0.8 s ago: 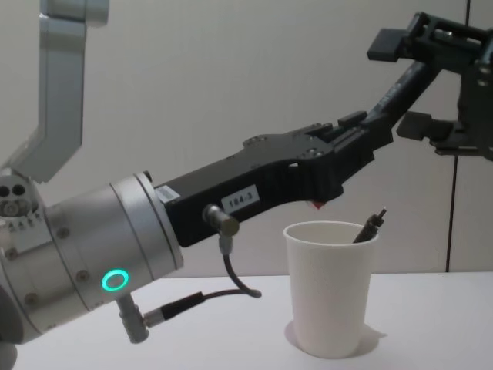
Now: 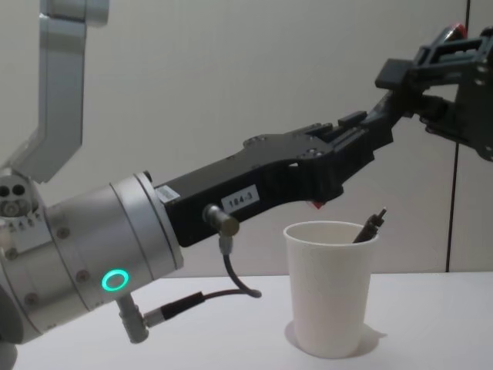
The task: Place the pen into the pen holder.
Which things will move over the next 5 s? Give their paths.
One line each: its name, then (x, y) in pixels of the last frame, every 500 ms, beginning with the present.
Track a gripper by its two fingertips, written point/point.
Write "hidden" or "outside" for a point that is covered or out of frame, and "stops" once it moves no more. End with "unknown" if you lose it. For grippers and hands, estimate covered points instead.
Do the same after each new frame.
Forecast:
black marker with red ends: (387, 116) (387, 116) (387, 116) (394, 114) (412, 116) (415, 117) (418, 118) (386, 142) (355, 169) (342, 229) (344, 270)
left gripper: (364, 121)/(386, 128) (362, 122)/(391, 129) (348, 122)/(410, 130) (338, 123)/(421, 132) stops
right gripper: (383, 75)/(404, 103) (384, 76)/(404, 103) (384, 76)/(404, 103) (390, 75)/(409, 101) (407, 80)/(423, 103) (406, 86)/(422, 102) (406, 92)/(421, 101) (370, 127)/(385, 128) (342, 156)/(357, 153) (322, 176)/(345, 167) (303, 182)/(355, 164)

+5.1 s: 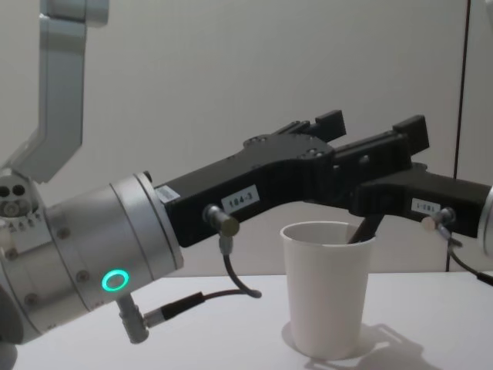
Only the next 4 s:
left gripper: (338, 123)/(421, 132) (338, 123)/(421, 132) (338, 123)/(421, 132) (324, 129)/(404, 140) (287, 145)/(364, 160) (250, 162)/(324, 180) (207, 164)/(279, 186) (177, 162)/(250, 187) (173, 162)/(246, 187)
right gripper: (300, 183)/(359, 163) (326, 158)/(375, 136) (371, 140)/(388, 125) (405, 142)/(412, 133) (414, 173)/(453, 163) (424, 203)/(491, 193) stops

